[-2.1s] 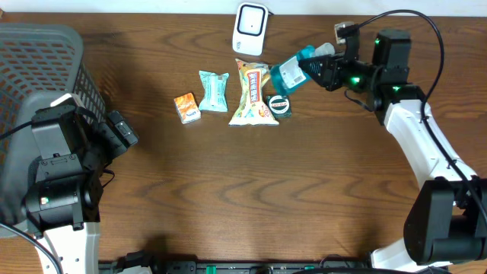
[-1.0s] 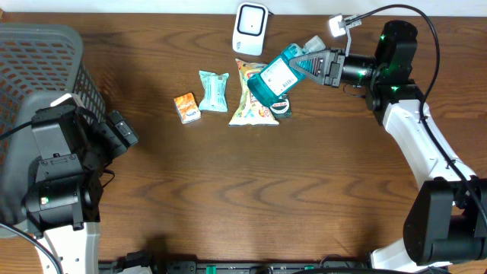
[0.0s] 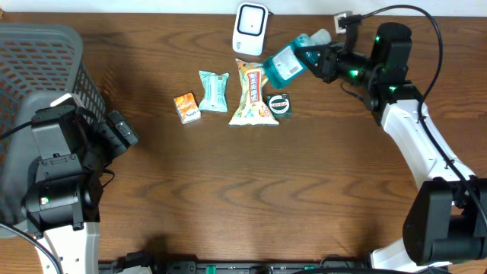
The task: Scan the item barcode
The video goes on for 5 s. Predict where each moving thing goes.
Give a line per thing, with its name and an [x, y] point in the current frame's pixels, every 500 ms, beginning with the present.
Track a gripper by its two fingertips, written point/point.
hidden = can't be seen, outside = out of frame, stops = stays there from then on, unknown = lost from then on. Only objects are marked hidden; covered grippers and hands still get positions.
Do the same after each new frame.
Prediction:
blue mouthwash bottle: [291, 61] [334, 89] [347, 100] [338, 98] [330, 97] [326, 97] [326, 97] [326, 97] [326, 97] [326, 99] [321, 108]
robot's right gripper: [301, 51]/[307, 49] [344, 70]/[354, 69] [340, 81]/[350, 79] [303, 87]/[327, 82] [298, 79]/[332, 69] [315, 81]/[344, 66] [308, 97]/[333, 81] [317, 94]/[345, 76] [334, 75]/[337, 73] [334, 84]/[334, 84] [338, 108]/[338, 108]

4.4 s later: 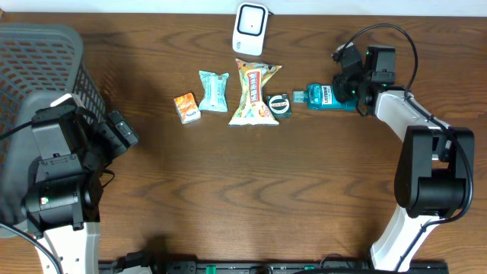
blue mouthwash bottle: [326, 97] [322, 106] [317, 116] [317, 118] [317, 118] [317, 120] [315, 115] [313, 109] [312, 105] [311, 104] [309, 100]
robot's right gripper: [335, 79]/[335, 79] [336, 108]/[336, 108] [322, 98]/[349, 94] [302, 124]/[333, 115] [303, 129]/[326, 123] [303, 126]/[326, 121] [306, 121]/[325, 117] [304, 59]/[317, 58] [303, 91]/[329, 89] [300, 115]/[325, 111] [301, 107]/[319, 104]

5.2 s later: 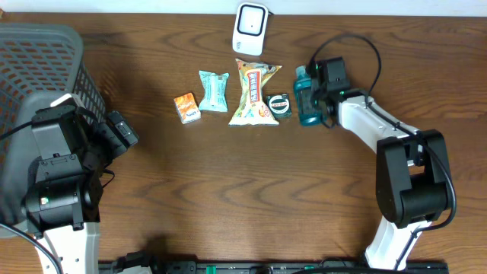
blue mouthwash bottle: [307, 97] [306, 98] [306, 98] [304, 96] [303, 95] [301, 92] [295, 82] [293, 78] stops
yellow snack bag: [254, 94] [254, 94] [254, 94] [254, 94] [254, 94] [254, 94] [254, 94] [252, 96] [249, 98] [241, 104] [241, 104]
robot's right gripper: [299, 96]/[318, 94] [298, 86]/[322, 83] [290, 96]/[316, 92] [292, 88]/[312, 85] [288, 87]/[311, 83] [290, 80]/[306, 78] [289, 61]/[302, 60] [281, 61]/[307, 58] [278, 71]/[303, 67] [280, 86]/[303, 81] [287, 81]/[304, 76]

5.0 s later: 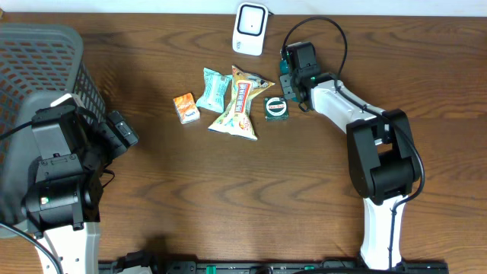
blue mouthwash bottle: [293, 75] [294, 74] [304, 74] [316, 75] [315, 73] [294, 65] [294, 65] [294, 65] [294, 65] hidden [309, 58]
robot's right gripper: [287, 81]/[304, 76] [286, 84]/[304, 79] [300, 71]/[308, 69] [310, 75]/[318, 74] [309, 70]/[316, 69] [301, 22]/[302, 22] [296, 62]/[313, 53] [282, 69]/[306, 56] [286, 74]/[305, 63] [298, 60]/[303, 57] [307, 57]/[314, 55]

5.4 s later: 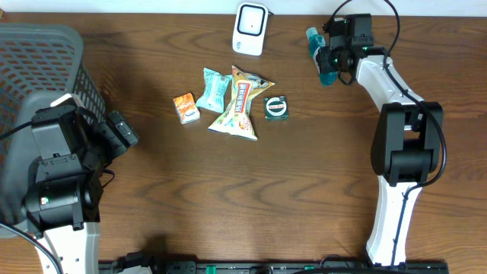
blue mouthwash bottle: [322, 57] [318, 57] [303, 62] [292, 66] [285, 69] [282, 68] [279, 67] [279, 69] [273, 75] [274, 79] [276, 81]
robot's right gripper: [318, 58]/[325, 57] [314, 55]/[321, 54] [317, 28]/[317, 28] [307, 39]/[326, 36] [280, 66]/[304, 63] [279, 70]/[300, 67] [277, 61]/[280, 61] [278, 65]/[283, 65] [267, 78]/[274, 76] [270, 83]/[277, 80] [274, 85]/[278, 84]

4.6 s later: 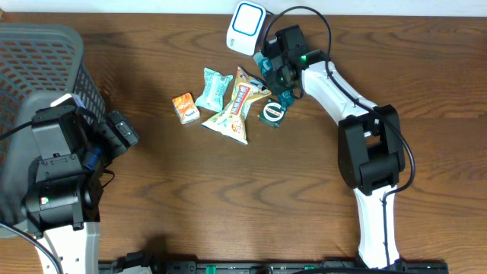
blue mouthwash bottle: [275, 79] [277, 81] [278, 63] [266, 24] [252, 14] [248, 25] [256, 28] [303, 20] [378, 35] [447, 77] [476, 97]
robot's right gripper: [271, 85]/[278, 82] [274, 85]/[279, 83] [274, 68]/[280, 66] [257, 17]/[263, 16] [245, 16]/[248, 18] [240, 28]/[243, 31] [240, 23]/[243, 25] [300, 5]/[302, 6] [379, 33]/[382, 37] [452, 77]/[457, 81] [476, 79]/outside

